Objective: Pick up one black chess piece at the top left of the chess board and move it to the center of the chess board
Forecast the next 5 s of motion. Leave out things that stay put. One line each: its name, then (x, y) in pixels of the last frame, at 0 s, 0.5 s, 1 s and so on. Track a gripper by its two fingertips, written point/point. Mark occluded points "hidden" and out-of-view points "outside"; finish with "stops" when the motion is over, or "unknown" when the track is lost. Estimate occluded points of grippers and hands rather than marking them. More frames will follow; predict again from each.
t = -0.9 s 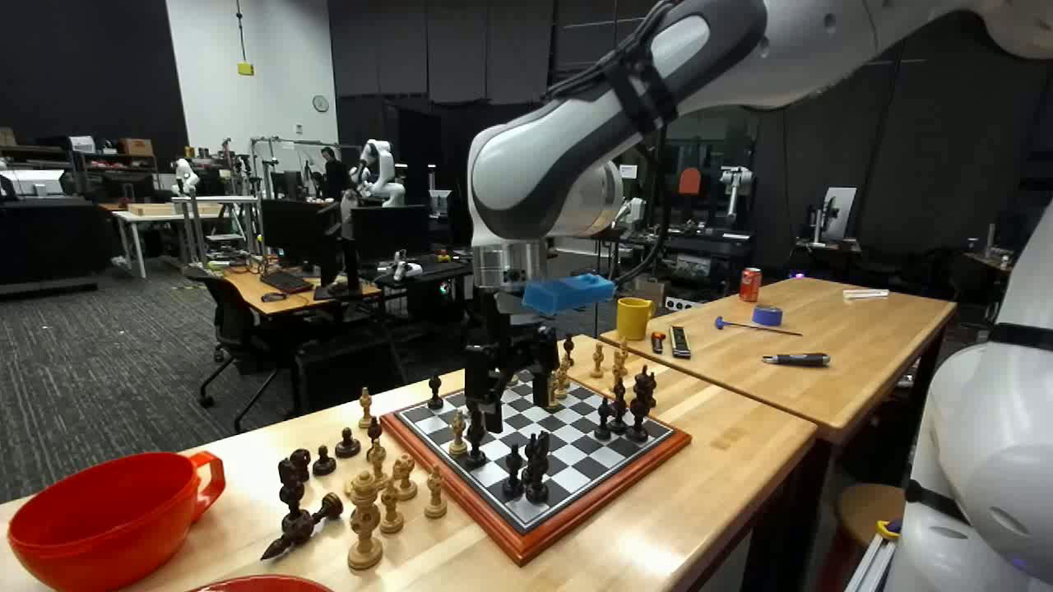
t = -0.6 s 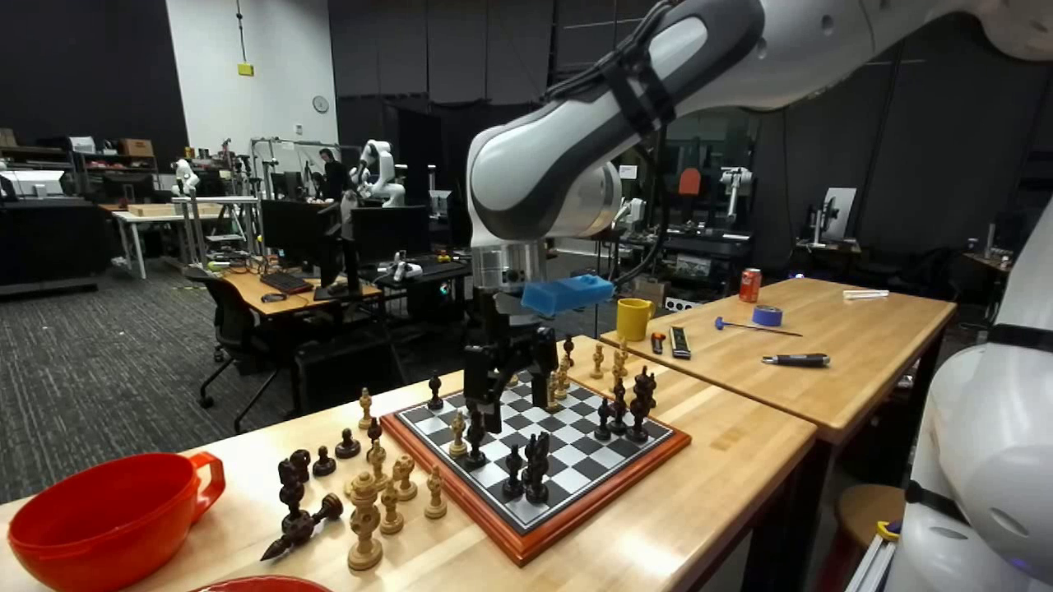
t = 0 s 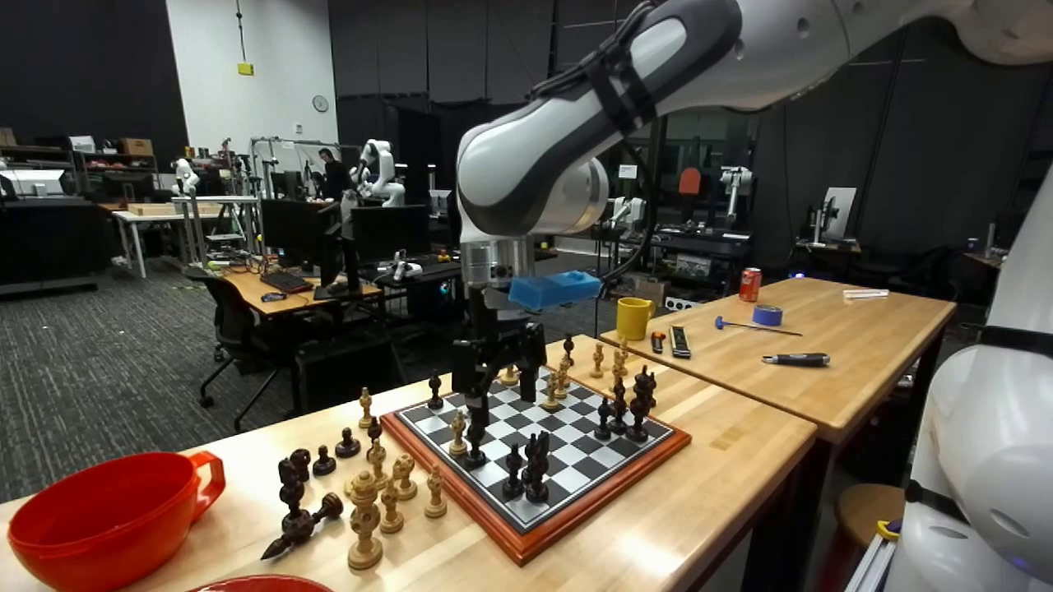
black chess pawn: (434, 391) (434, 391) (434, 391) (434, 391) (434, 391) (434, 391) (434, 391) (434, 391) (434, 391) (433, 375) (442, 328)
gripper: (528, 403)/(484, 426) (513, 374)/(474, 398) (475, 368)/(433, 387) (473, 364)/(431, 383) (462, 356)/(421, 370) (448, 364)/(405, 376) (450, 366)/(407, 377) (453, 367)/(410, 378) (447, 384)/(428, 389) (441, 375)/(429, 377) (445, 323)/(433, 324)

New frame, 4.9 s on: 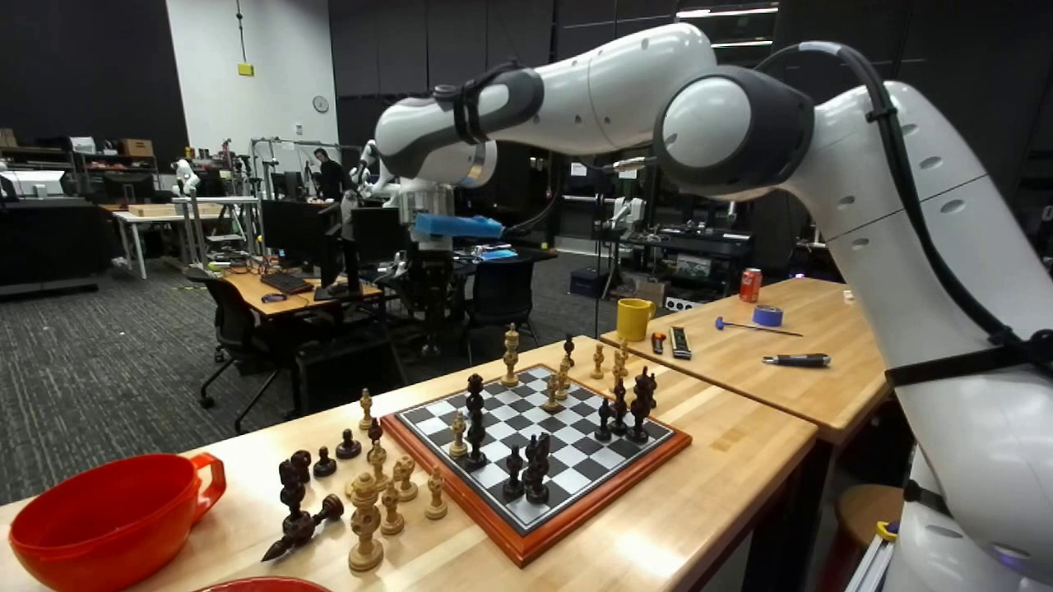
black chess pawn: (436, 327) (483, 329) (529, 331) (556, 351) (553, 384) (545, 413) (546, 428) (554, 424) (552, 429) (550, 435) (551, 441)
gripper: (441, 331)/(430, 332) (500, 289)/(490, 289) (549, 308)/(540, 306) (569, 345)/(561, 345) (560, 380)/(552, 380) (553, 408)/(545, 410) (554, 420)/(547, 423) (562, 418)/(555, 422) (557, 423)/(552, 427) (557, 425)/(550, 430) (560, 416)/(542, 427)

